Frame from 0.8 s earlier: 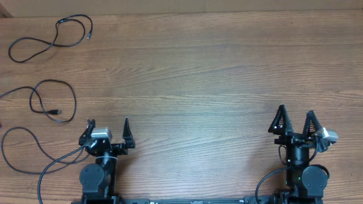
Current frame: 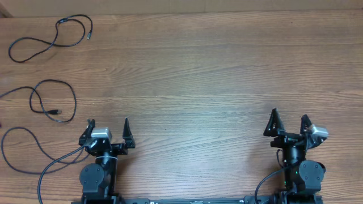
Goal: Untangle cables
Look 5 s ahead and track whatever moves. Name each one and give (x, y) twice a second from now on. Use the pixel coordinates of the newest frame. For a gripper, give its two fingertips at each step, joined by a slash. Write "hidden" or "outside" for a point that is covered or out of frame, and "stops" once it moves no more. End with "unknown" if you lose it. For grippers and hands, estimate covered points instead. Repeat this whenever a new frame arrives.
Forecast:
robot's right gripper: (275, 111)/(303, 116) (268, 113)/(299, 113) stops

